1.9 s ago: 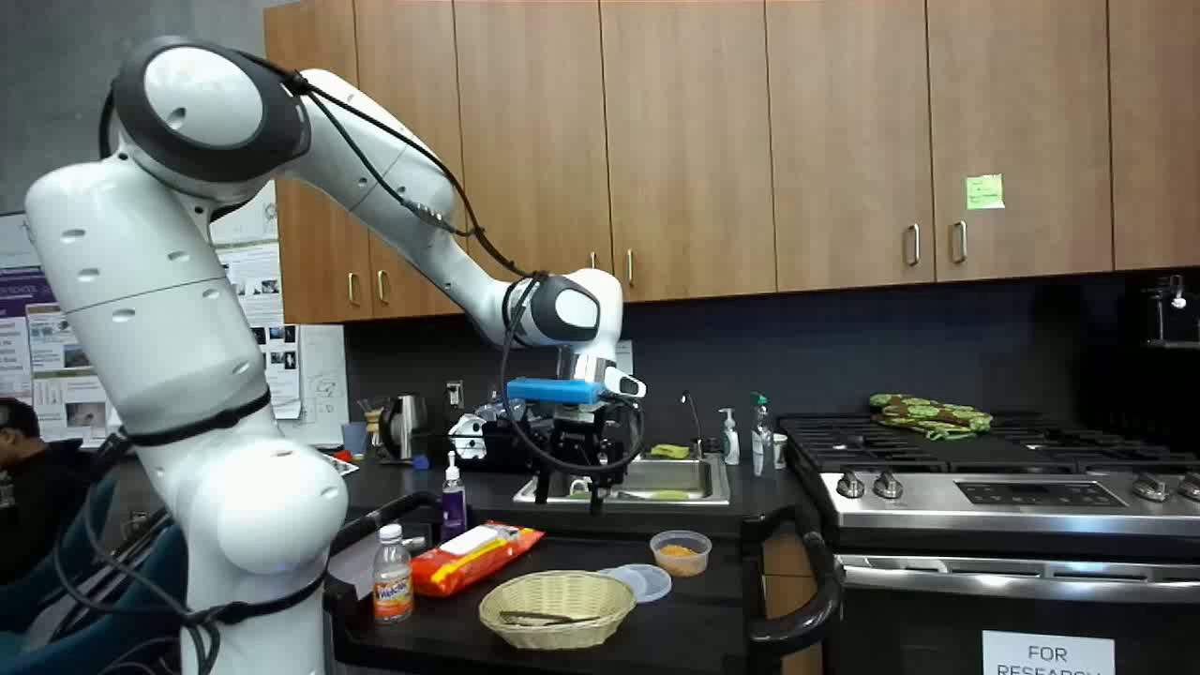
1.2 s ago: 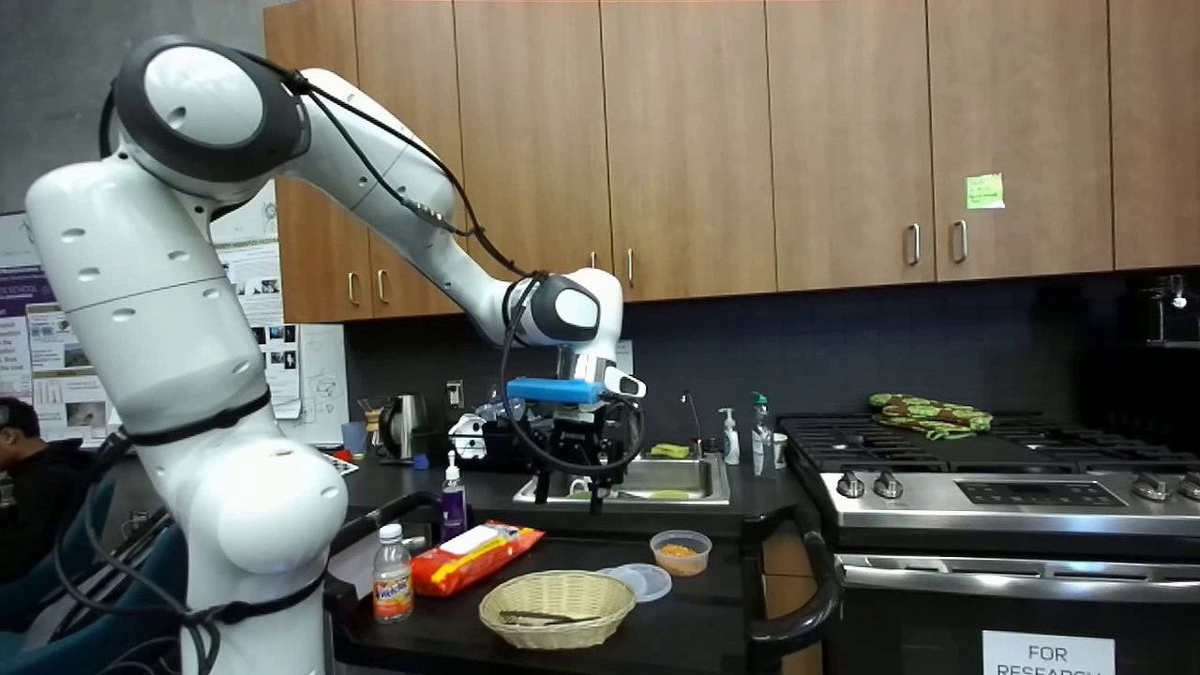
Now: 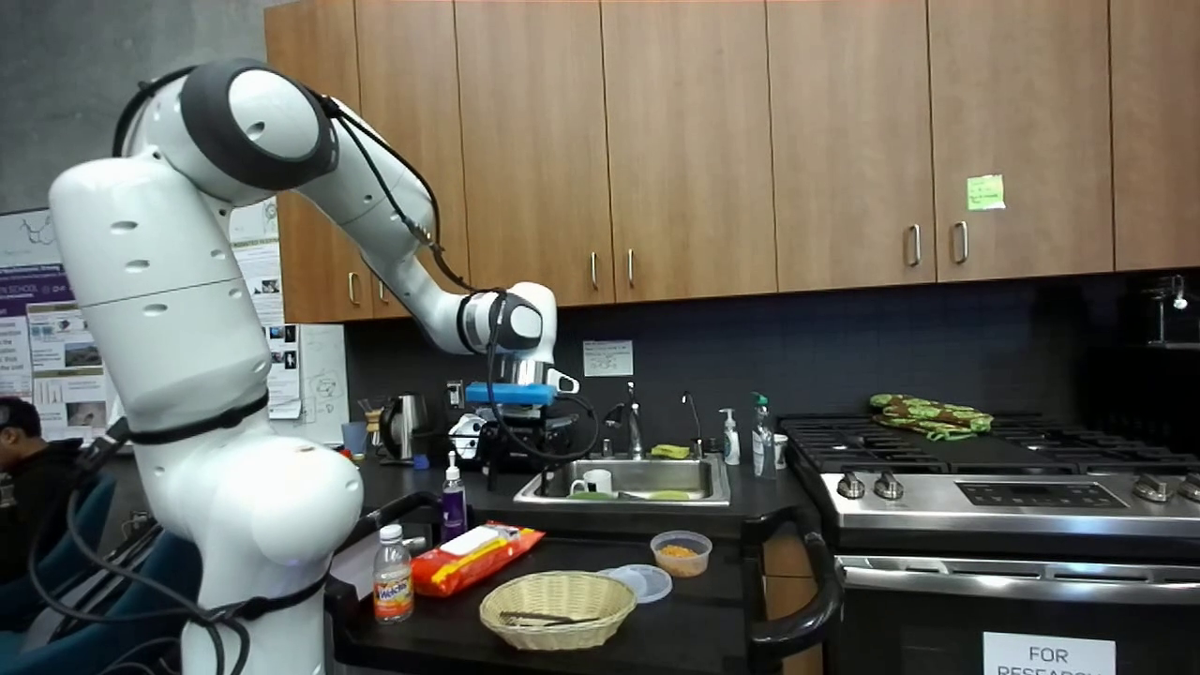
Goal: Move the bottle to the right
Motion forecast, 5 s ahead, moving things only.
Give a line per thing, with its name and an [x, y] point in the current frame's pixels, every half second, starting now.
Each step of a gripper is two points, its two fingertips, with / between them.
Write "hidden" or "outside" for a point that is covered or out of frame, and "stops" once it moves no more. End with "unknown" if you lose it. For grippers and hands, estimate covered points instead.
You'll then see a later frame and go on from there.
purple pump bottle: [454, 504] [454, 504] [454, 504] [454, 504] [454, 504] [454, 504] [454, 504] [457, 503] [463, 494] [479, 469] [510, 452]
gripper: [543, 495]/[495, 491] [516, 483]/[468, 485] [500, 467]/[457, 472] [479, 455]/[439, 458] [467, 457]/[430, 462] [477, 462]/[442, 470] [472, 470]/[452, 475] [468, 473]/[457, 475] [472, 465]/[460, 467] [489, 437]/[476, 438] [519, 421]/[506, 422]

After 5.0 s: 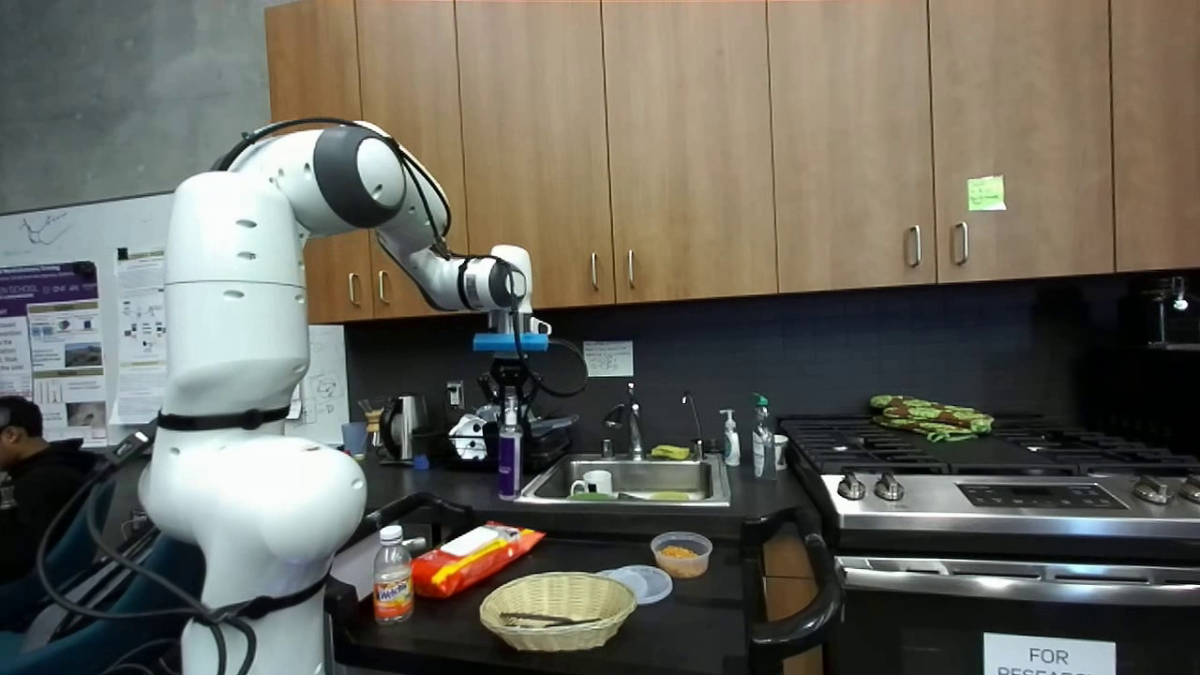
purple pump bottle: [510, 452] [549, 469] [591, 474] [622, 481] [646, 498] [669, 516] [683, 534] [698, 546] [702, 563] [708, 571] [713, 583]
gripper: [519, 421]/[506, 422] [556, 434]/[543, 434] [597, 438]/[583, 436] [629, 443]/[614, 441] [655, 456]/[639, 454] [676, 475]/[661, 472] [687, 492]/[673, 488] [704, 502]/[688, 497] [708, 520]/[693, 514] [714, 526]/[700, 520] [721, 538]/[706, 530]

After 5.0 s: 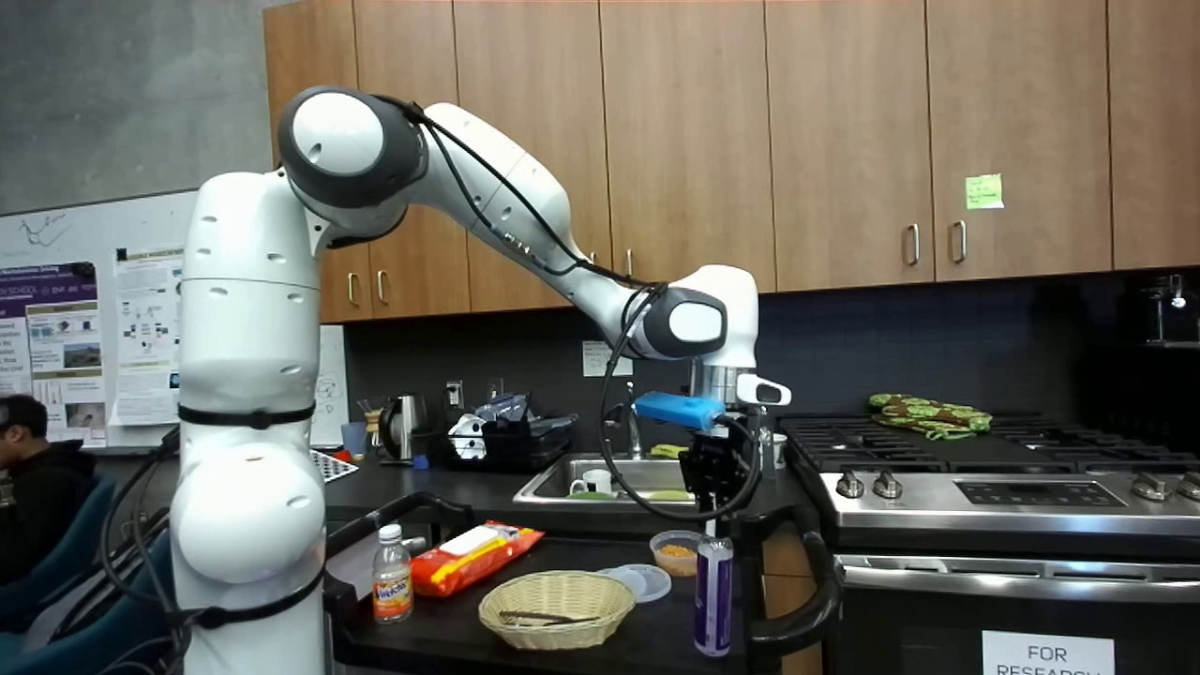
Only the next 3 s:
gripper: [721, 538]/[706, 530] [718, 546]/[703, 538] [715, 551]/[701, 543] [720, 552]/[696, 539] [726, 549]/[693, 531] [737, 517]/[692, 499] [697, 462]/[653, 452]

